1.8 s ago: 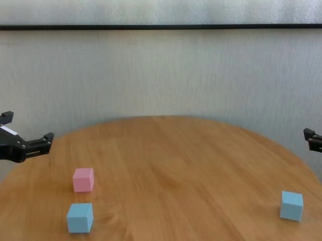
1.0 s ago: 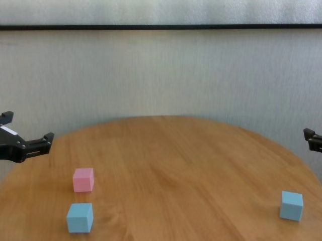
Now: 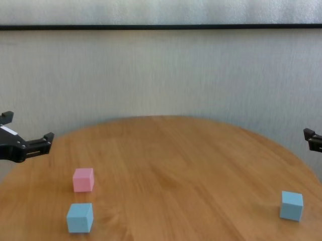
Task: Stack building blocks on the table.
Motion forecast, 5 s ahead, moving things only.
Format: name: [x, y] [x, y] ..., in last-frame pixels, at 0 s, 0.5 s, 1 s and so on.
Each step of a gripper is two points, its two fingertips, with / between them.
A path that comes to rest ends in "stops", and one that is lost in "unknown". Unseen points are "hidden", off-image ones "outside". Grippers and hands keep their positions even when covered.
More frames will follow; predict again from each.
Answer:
robot's left gripper: [15, 111]/[53, 131] [19, 110]/[56, 130] [35, 114]/[69, 138] [52, 135]/[78, 165] [64, 152]/[85, 184] [74, 173]/[93, 202] [79, 183]/[99, 208] [79, 185]/[100, 208] [81, 189]/[103, 211] [84, 198]/[105, 222] [83, 196]/[103, 219]
robot's right gripper: [304, 132]/outside [302, 132]/outside [289, 135]/outside [271, 142]/[304, 120] [263, 144]/[296, 121] [265, 144]/[298, 121] stops

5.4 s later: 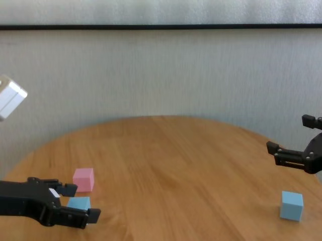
light blue cube: [78, 211] [78, 210] [82, 207] [86, 204] [86, 204] [86, 204] [86, 204] [86, 202] [98, 200] [123, 198] [144, 198]
robot's left gripper: [82, 189]/[102, 212] [79, 186]/[100, 209] [77, 186]/[98, 208] [81, 188]/[103, 209] [80, 189]/[103, 210] [79, 190]/[102, 210] [83, 192]/[100, 207] [88, 193]/[98, 203] [102, 191]/[110, 200] [128, 189]/[136, 200] [152, 193]/[160, 204]

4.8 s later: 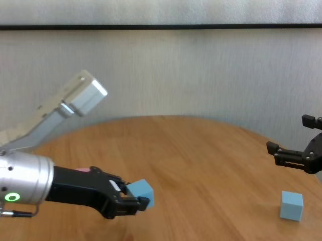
light blue cube: [140, 195] [149, 202] [157, 208] [166, 215] stops
robot's left gripper: [143, 191]/[152, 202] [161, 197]/[169, 208] [166, 198]/[175, 210] [163, 195]/[177, 212] [149, 174]/[170, 197] [112, 127]/[140, 147] [88, 105]/[120, 121] stops
robot's right gripper: [266, 144]/[299, 121] [266, 144]/[299, 121] [266, 144]/[299, 121] [266, 144]/[299, 121] [266, 144]/[299, 121] [266, 144]/[299, 121] [265, 148]/[297, 124] [276, 172]/[301, 143] [296, 202]/[315, 173] [300, 212]/[317, 184] [296, 215]/[310, 187]

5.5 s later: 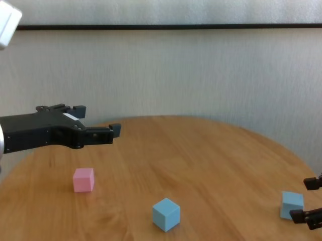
light blue cube: [292, 206] [292, 206] [292, 206] [292, 206] [293, 205] [278, 185] [246, 180] [202, 185] [177, 185] [174, 197] [172, 199]
robot's right gripper: [288, 216]/[302, 188] [283, 217]/[297, 190] [281, 217]/[295, 191] [282, 215]/[293, 193] [284, 210]/[291, 197] [273, 195]/[278, 184] [231, 183]/[235, 169] [191, 189]/[196, 176] [171, 192]/[177, 180] [166, 204]/[173, 191] [161, 203]/[168, 191]

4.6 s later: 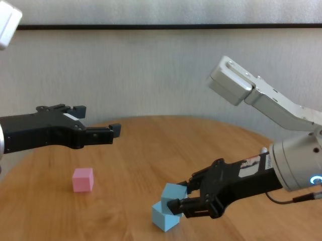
light blue cube: [174, 200] [171, 198] [169, 197] [166, 195] [166, 197] [166, 197] [166, 198] stops
robot's left gripper: [87, 106]/[119, 121] [87, 106]/[119, 121] [87, 106]/[119, 121] [87, 106]/[119, 121] [87, 106]/[119, 121] [87, 106]/[119, 121] [87, 106]/[119, 121] [87, 106]/[119, 121] [87, 106]/[119, 121] [87, 106]/[119, 122] [82, 116]/[115, 131]
robot's right gripper: [166, 205]/[172, 192] [161, 202]/[167, 191] [159, 200]/[166, 189] [158, 202]/[165, 190] [158, 203]/[165, 192] [158, 203]/[164, 192] [156, 205]/[165, 190] [152, 201]/[168, 178] [166, 164]/[189, 140] [196, 137]/[223, 116] [200, 136]/[229, 115]

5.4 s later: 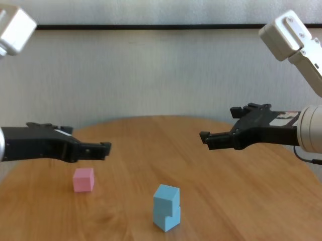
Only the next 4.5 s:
robot's left gripper: [82, 128]/[117, 142] [91, 139]/[128, 150] [74, 144]/[112, 154] [67, 150]/[104, 160] [72, 158]/[109, 167] [69, 162]/[105, 172] [68, 164]/[103, 174] [69, 164]/[103, 175] [70, 163]/[103, 173] [74, 164]/[100, 173]

